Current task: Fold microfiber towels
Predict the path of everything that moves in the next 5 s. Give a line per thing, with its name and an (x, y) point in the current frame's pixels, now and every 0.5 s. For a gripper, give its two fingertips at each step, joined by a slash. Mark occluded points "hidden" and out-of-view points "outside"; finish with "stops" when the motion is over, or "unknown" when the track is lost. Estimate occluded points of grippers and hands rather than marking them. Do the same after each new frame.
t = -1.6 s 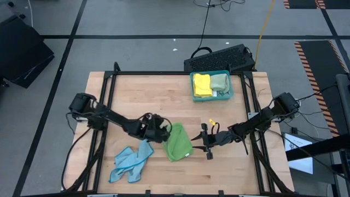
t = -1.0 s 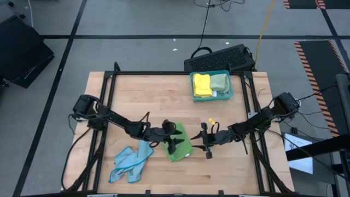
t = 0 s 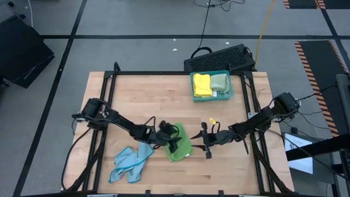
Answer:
robot's left gripper: (178, 132)/(182, 138) (173, 135)/(176, 142) (162, 132)/(165, 138) (164, 133)/(167, 139) (165, 133)/(168, 140) (165, 133)/(168, 139) (165, 133)/(168, 139) (166, 132)/(168, 139) (166, 132)/(168, 139) (166, 132)/(168, 139) (166, 130)/(169, 136)
robot's right gripper: (191, 145)/(190, 139) (183, 137)/(183, 132) (177, 142)/(177, 137) (178, 143)/(178, 136) (179, 143)/(179, 136) (184, 153)/(182, 147) (182, 138)/(183, 131) (181, 147)/(180, 142) (195, 158)/(193, 155) (200, 154)/(198, 150) (198, 152)/(196, 148)

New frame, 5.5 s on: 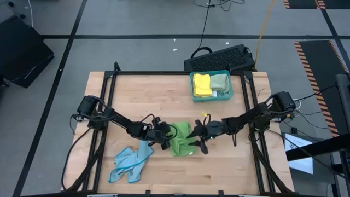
robot's left gripper: (168, 129)/(171, 135) (168, 126)/(171, 133) (169, 126)/(171, 133) (169, 126)/(171, 133) (170, 126)/(172, 132) (173, 125)/(175, 132) (177, 138)/(178, 145) (174, 150)/(174, 158) (170, 126)/(172, 132) (165, 125)/(169, 130) (166, 129)/(166, 130)
robot's right gripper: (187, 144)/(186, 138) (189, 145)/(189, 139) (191, 144)/(192, 138) (192, 141)/(192, 141) (199, 144)/(199, 144) (200, 152)/(198, 146) (195, 144)/(194, 139) (194, 138)/(194, 134) (178, 151)/(177, 148) (178, 151)/(177, 148) (186, 128)/(187, 122)

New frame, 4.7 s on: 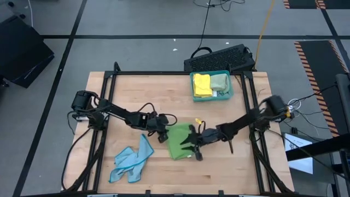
green microfiber towel: (180, 141) (180, 141) (181, 140) (182, 139) (184, 146) (184, 132) (182, 132) (183, 132) (185, 130) stops
robot's left gripper: (165, 125)/(168, 131) (167, 129)/(167, 129) (169, 128)/(169, 129) (170, 126)/(170, 126) (173, 141)/(173, 141) (172, 122)/(172, 123) (172, 129)/(172, 129) (174, 112)/(174, 112) (176, 121)/(176, 121) (174, 106)/(174, 106) (177, 116)/(177, 116)
robot's right gripper: (180, 148)/(180, 144) (184, 124)/(186, 117) (185, 128)/(186, 122) (185, 123)/(185, 122) (187, 133)/(187, 133) (189, 115)/(189, 115) (189, 123)/(189, 123) (190, 113)/(190, 113) (191, 112)/(191, 112) stops

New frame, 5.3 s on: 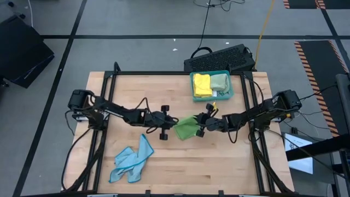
green microfiber towel: (187, 127) (189, 129) (190, 130) (191, 130) (192, 130) (192, 130) (192, 131) (194, 131) (195, 129) (193, 126) (192, 125)
robot's left gripper: (177, 123)/(177, 123) (181, 132)/(181, 133) (185, 131)/(185, 136) (182, 127)/(182, 132) (189, 131)/(189, 136) (195, 136)/(195, 141) (180, 130)/(184, 134) (182, 133)/(188, 138) (187, 132)/(187, 133) (186, 125)/(186, 125) (185, 126)/(184, 127)
robot's right gripper: (193, 116)/(193, 116) (193, 121)/(193, 119) (194, 126)/(196, 118) (203, 129)/(203, 120) (202, 142)/(202, 138) (201, 141)/(201, 140) (204, 138)/(204, 136) (204, 138)/(204, 135) (197, 127)/(197, 122) (194, 120)/(193, 110) (190, 126)/(186, 118)

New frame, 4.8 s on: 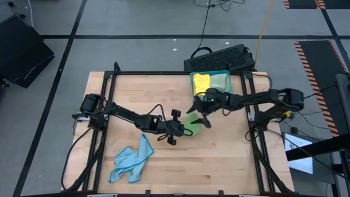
green microfiber towel: (192, 124) (192, 125) (190, 115) (199, 87) (200, 73) (203, 76) (200, 78) (201, 79) stops
robot's left gripper: (185, 126)/(185, 126) (184, 124)/(184, 125) (180, 116)/(181, 120) (174, 102)/(177, 109) (174, 92)/(177, 97) (177, 92)/(179, 96) (178, 93)/(181, 98) stops
robot's right gripper: (190, 123)/(187, 113) (192, 125)/(189, 120) (195, 108)/(195, 108) (208, 84)/(208, 84) (206, 76)/(206, 76) (206, 78)/(206, 78) (201, 81)/(202, 81) (201, 84)/(205, 84) (205, 86)/(210, 84) (207, 66)/(207, 66) (197, 78)/(197, 78)

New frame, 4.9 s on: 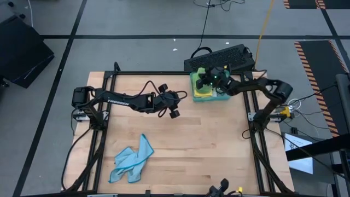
blue microfiber towel: (132, 161) (132, 161) (132, 161) (132, 161) (132, 161) (132, 161) (132, 161) (131, 160) (136, 160) (144, 159) (147, 159)
robot's left gripper: (178, 95)/(180, 100) (178, 95)/(180, 100) (178, 95)/(180, 100) (166, 101)/(168, 105) (154, 127)/(157, 134) (150, 153)/(152, 160) (151, 149)/(154, 156) (152, 148)/(153, 150) (158, 144)/(158, 144) (164, 143)/(164, 143) (167, 145)/(167, 145)
robot's right gripper: (198, 74)/(198, 74) (199, 82)/(199, 82) (196, 80)/(197, 80) (202, 86)/(202, 86) (199, 111)/(199, 111) (196, 125)/(196, 125) (199, 137)/(199, 137) (199, 139)/(199, 139) (198, 134)/(198, 134) (181, 145)/(181, 140) (169, 151)/(169, 144)

